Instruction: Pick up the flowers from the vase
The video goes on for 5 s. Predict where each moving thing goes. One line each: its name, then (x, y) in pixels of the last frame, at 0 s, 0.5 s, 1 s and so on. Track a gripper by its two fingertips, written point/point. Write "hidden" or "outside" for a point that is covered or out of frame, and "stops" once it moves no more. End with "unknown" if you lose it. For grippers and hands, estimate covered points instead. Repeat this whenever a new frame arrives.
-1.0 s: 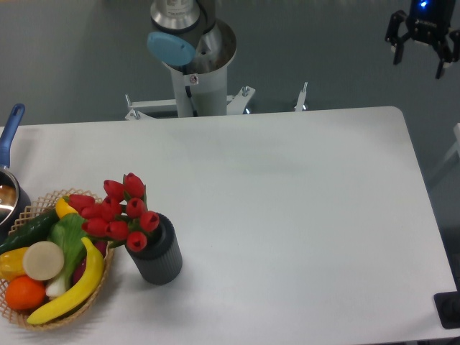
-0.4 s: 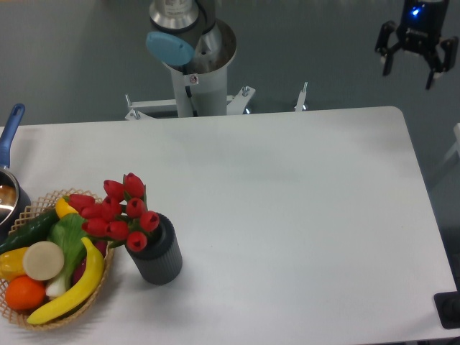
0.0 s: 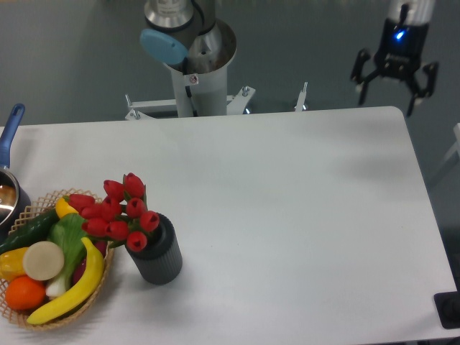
red tulip bouquet: (121, 216) (121, 216) (121, 216) (121, 216) (121, 216) (121, 216) (120, 216) (116, 213) (114, 211) (109, 201) (95, 180)
gripper: (407, 111)/(363, 102) (343, 168)/(298, 152) (253, 213)/(219, 185) (198, 222)/(173, 190) (161, 225)/(140, 189) (152, 233)/(133, 196) (143, 242)/(125, 204) (135, 238)/(124, 215) (134, 235)/(126, 218) (131, 232)/(120, 214) (122, 218)/(110, 199)

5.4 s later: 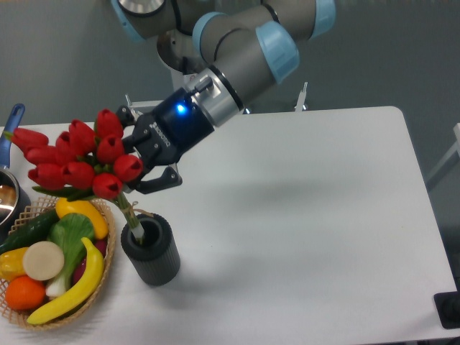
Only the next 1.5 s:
red tulip bouquet: (85, 164) (139, 151) (235, 148) (308, 151)
gripper: (103, 195)/(88, 173) (111, 181)/(93, 159) (256, 178)/(231, 161) (345, 184)/(318, 171)

